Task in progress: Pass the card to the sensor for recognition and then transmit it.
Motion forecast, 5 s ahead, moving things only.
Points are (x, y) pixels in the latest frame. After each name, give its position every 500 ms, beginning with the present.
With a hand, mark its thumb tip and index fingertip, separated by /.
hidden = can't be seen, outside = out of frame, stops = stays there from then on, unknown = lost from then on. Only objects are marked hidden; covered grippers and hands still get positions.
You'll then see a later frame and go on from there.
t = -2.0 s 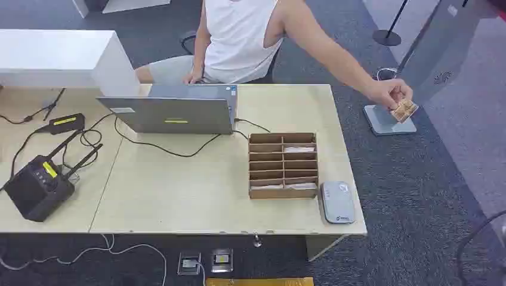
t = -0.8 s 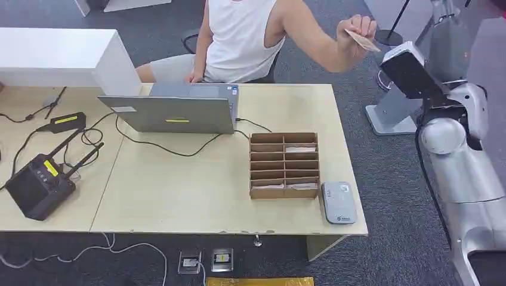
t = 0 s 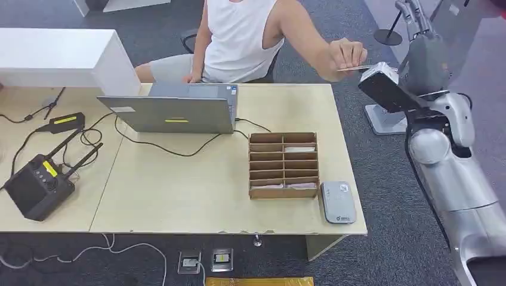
tan printed card: (356, 68) (376, 62) (377, 78) (375, 110) (374, 146) (364, 167) (353, 177) (349, 185) (346, 188) (351, 177) (357, 167)
robot hand: (390, 70)/(398, 3) (383, 68)/(373, 57) (381, 83)/(370, 75) (377, 113)/(368, 106) (377, 149)/(369, 139) (368, 170)/(361, 159) (357, 179)/(347, 171) (352, 187)/(345, 179) (349, 190)/(342, 182) (355, 180)/(348, 170) (360, 170)/(355, 158)
human hand on the right: (340, 70)/(348, 63) (356, 64)/(362, 58) (283, 89)/(286, 89) (266, 118)/(261, 122) (263, 120)/(260, 126) stops

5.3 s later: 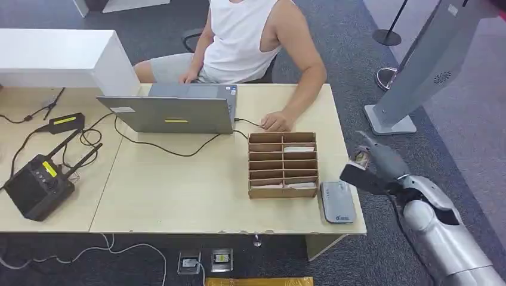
tan printed card: (360, 160) (379, 89) (366, 66) (326, 84) (280, 106) (262, 114) stops
robot hand: (363, 164)/(358, 151) (381, 94)/(373, 84) (370, 71)/(360, 62) (353, 78)/(347, 53) (348, 81)/(364, 37) (334, 111)/(358, 62) (317, 156)/(334, 114) (300, 193)/(311, 145) (296, 198)/(307, 149) (299, 205)/(307, 155) (300, 210)/(307, 161)
human hand on the right: (264, 120)/(262, 128) (316, 115)/(326, 117) (342, 85)/(353, 90) (323, 81)/(320, 89) (287, 104)/(284, 110) (269, 117)/(272, 123) (268, 119)/(269, 127) stops

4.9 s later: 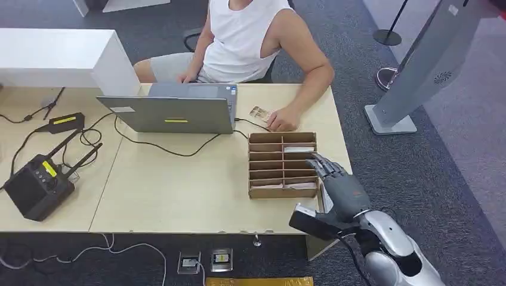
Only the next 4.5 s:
pale card: (301, 186) (301, 186) (301, 186) (301, 186) (301, 186) (301, 189) (300, 194) (308, 172) (326, 130) (334, 107)
robot hand: (300, 210)/(307, 160) (298, 209)/(307, 161) (296, 207)/(305, 162) (294, 207)/(302, 164) (296, 204)/(299, 170) (301, 199)/(297, 181) (304, 197)/(296, 194) (314, 168)/(308, 166) (335, 124)/(329, 119) (342, 105)/(339, 97)
human hand on the right: (268, 120)/(269, 128) (268, 120)/(269, 128) (268, 120)/(269, 128) (268, 120)/(269, 128) (268, 120)/(269, 128) (268, 121)/(269, 129) (267, 122)/(270, 130) (269, 120)/(272, 127) (296, 112)/(291, 119) (325, 107)/(310, 116)

